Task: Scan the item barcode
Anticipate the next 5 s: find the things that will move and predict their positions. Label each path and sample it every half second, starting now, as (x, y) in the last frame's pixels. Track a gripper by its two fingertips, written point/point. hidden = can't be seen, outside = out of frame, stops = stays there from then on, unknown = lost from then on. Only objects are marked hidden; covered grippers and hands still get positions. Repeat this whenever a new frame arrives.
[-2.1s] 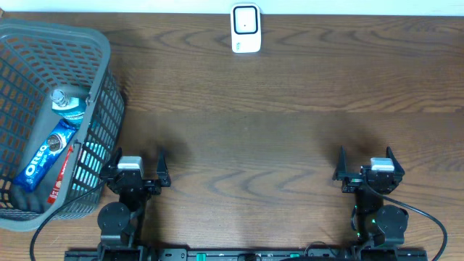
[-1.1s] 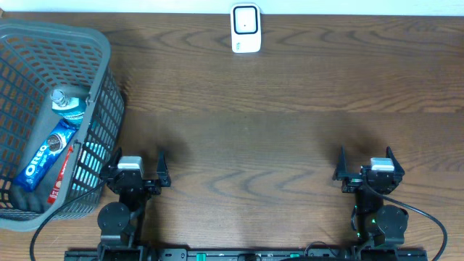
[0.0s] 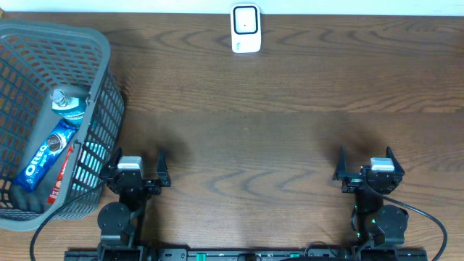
robot's left gripper: (121, 148)/(160, 149) (121, 148)/(160, 149) (121, 148)/(160, 149) (121, 148)/(160, 149) (119, 152)/(159, 151) (131, 140)/(170, 145) (126, 119)/(166, 115) (41, 71)/(76, 35) (21, 96)/(43, 58) (44, 117)/(63, 83) (56, 124)/(75, 93)

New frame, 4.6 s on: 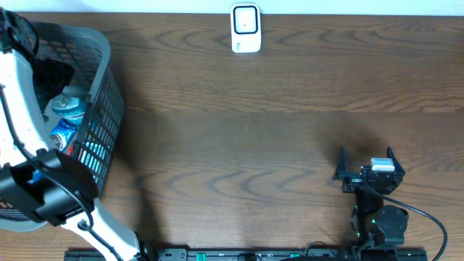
teal mouthwash bottle: (71, 108) (71, 108) (71, 108) (70, 110) (49, 102) (80, 71) (146, 56) (203, 85) (237, 104) (237, 110) (236, 113)
robot's left gripper: (47, 118)/(66, 85) (57, 125)/(76, 94) (63, 123)/(77, 99) (67, 118)/(74, 107) (32, 111)/(38, 97) (37, 78)/(43, 61) (181, 58)/(193, 48) (232, 90)/(245, 94) (232, 100)/(243, 108) (225, 102)/(246, 118) (220, 95)/(248, 116)

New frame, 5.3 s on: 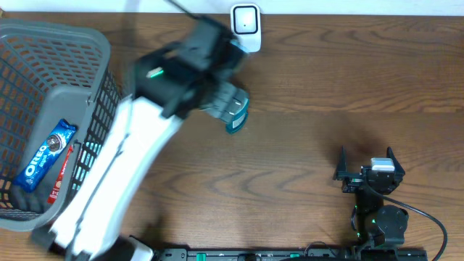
mint green packet: (90, 165) (90, 165) (90, 165) (90, 165) (90, 165) (89, 165) (83, 149) (75, 108) (178, 95) (268, 119) (292, 147)
robot's left gripper: (192, 75)/(230, 97) outside/(24, 77) (40, 155)/(57, 119) (65, 170)/(82, 138) (80, 171)/(88, 138) (84, 173)/(89, 149) (68, 149)/(68, 148) (36, 106)/(36, 104) (187, 74)/(189, 74) (299, 121)/(301, 121) (282, 119)/(308, 135)

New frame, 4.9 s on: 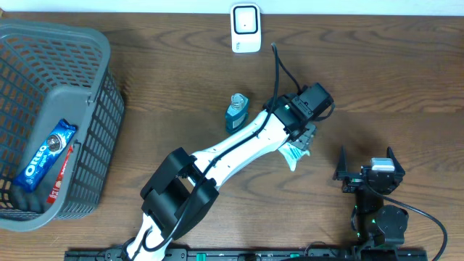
blue Oreo pack: (46, 155) hidden hidden hidden (46, 155) (46, 155) (46, 155) (46, 155) (44, 153) (12, 116) (102, 94)
robot's left gripper: (283, 121)/(306, 135) (285, 88)/(321, 110) (131, 35)/(194, 40) (19, 52)/(85, 32) outside/(4, 74) (41, 155)/(30, 120) (43, 159)/(29, 130) (48, 162)/(44, 134) (47, 154)/(47, 152) outside (90, 77)/(92, 75)

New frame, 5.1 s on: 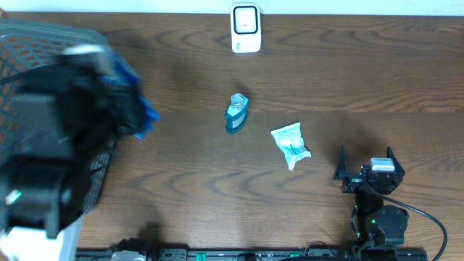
blue Oreo pack: (127, 91) (186, 113) (198, 149) stops
red Nescafe stick: hidden (59, 175) (59, 175) (59, 175) (59, 175) (59, 175) (59, 175) (58, 175) (47, 163) (21, 130) (23, 95)
robot's left gripper: (131, 87)/(134, 87) (197, 116)/(199, 116) (181, 133)/(213, 137) (143, 82)/(187, 83) (12, 138)/(18, 91) (57, 159)/(39, 128) (67, 175)/(53, 149) (70, 186)/(57, 161) (61, 176)/(60, 175) (55, 158)/(54, 157) outside

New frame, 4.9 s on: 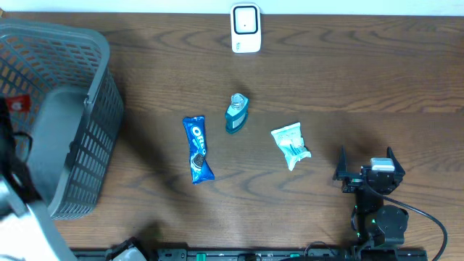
red Nescafe stick: (1, 104) (123, 76) (261, 120) hidden hidden hidden (261, 138) stops
robot's left gripper: outside (153, 63)/(154, 62) (268, 116)/(269, 117) (264, 135)/(265, 136) (264, 138)/(265, 138) (247, 134)/(274, 143) (250, 37)/(294, 51) outside outside outside/(18, 101) outside/(27, 182)

